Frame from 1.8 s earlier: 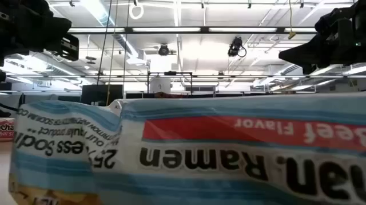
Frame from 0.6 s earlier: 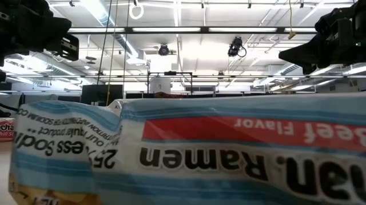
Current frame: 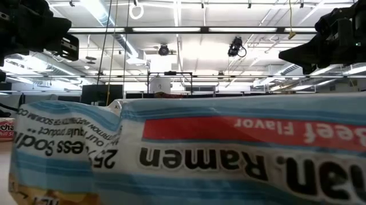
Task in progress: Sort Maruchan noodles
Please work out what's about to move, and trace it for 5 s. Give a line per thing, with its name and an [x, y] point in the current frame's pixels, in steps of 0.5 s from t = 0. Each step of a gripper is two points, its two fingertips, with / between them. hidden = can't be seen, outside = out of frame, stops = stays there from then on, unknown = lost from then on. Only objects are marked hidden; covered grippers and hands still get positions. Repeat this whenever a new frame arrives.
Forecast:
blue and white ramen packet: hidden hidden hidden hidden hidden hidden hidden hidden [216, 99] [295, 51] [336, 70]
robot's right gripper: [278, 56]/[278, 57] [278, 56]/[278, 57] [280, 30]/[279, 33] [261, 19]/[260, 22] [202, 40]/[203, 42] [194, 98]/[194, 97] [186, 128]/[185, 121] [187, 130]/[187, 126] [218, 81]/[218, 81] [296, 31]/[296, 31] outside

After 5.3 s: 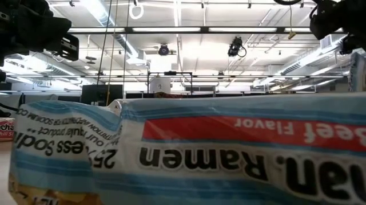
robot's left gripper: [69, 25]/[66, 23] [69, 25]/[66, 23] [72, 8]/[70, 6] outside outside outside outside outside outside stops
robot's right gripper: outside outside outside outside outside [282, 81]/[284, 81] [280, 112]/[286, 110] [263, 129]/[270, 130] [244, 119]/[243, 116] [252, 131]/[251, 124] [247, 134]/[245, 126]

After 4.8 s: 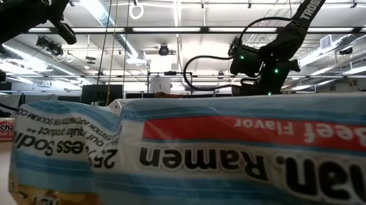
robot's right gripper: [248, 134]/[246, 126] [245, 133]/[243, 124] [242, 128]/[242, 127] [256, 92]/[256, 92] [294, 43]/[294, 43] [292, 41]/[291, 42] [282, 79]/[278, 82] [270, 126]/[268, 126] [249, 99]/[246, 97] [266, 126]/[259, 119] [264, 128]/[254, 114]

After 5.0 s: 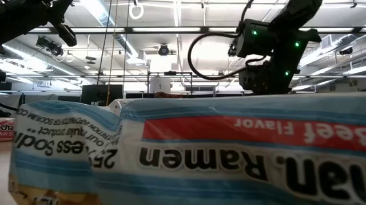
blue and yellow ramen packet: hidden hidden hidden hidden hidden [344, 74] [357, 89] [357, 101] hidden hidden hidden
robot's left gripper: outside outside outside outside outside outside outside outside [90, 22]/[88, 20] [92, 49]/[90, 49] [92, 49]/[91, 48]
robot's right gripper: [264, 128]/[254, 114] [268, 136]/[259, 119] [259, 134]/[255, 123] [238, 114]/[238, 114] [258, 57]/[258, 57] [332, 46]/[332, 46] outside outside outside outside outside/[350, 95]

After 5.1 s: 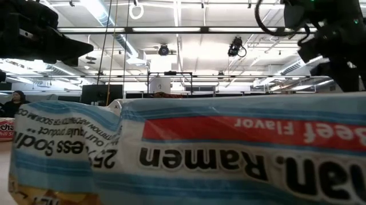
robot's right gripper: outside/[358, 102] outside outside outside outside outside outside outside/[365, 98] outside outside [351, 89]/[351, 89]

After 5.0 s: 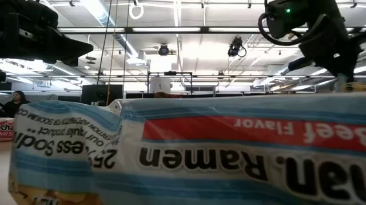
blue beef ramen packet: [212, 157] [212, 157] [212, 157] [212, 157] [212, 157] [212, 157] [212, 157] [200, 155] [193, 149] [253, 87] [280, 14]
blue and yellow ramen packet: [356, 107] [345, 110] [344, 110] [344, 110] [344, 110] [344, 110] [344, 110] [344, 110] hidden [344, 110] [344, 110]
robot's right gripper: [351, 89]/[351, 89] [322, 97]/[322, 97] [321, 96]/[314, 96] [312, 71]/[303, 73] [278, 5]/[263, 13] outside outside/[351, 112] outside/[299, 116] outside/[278, 128] [313, 84]/[311, 84] outside

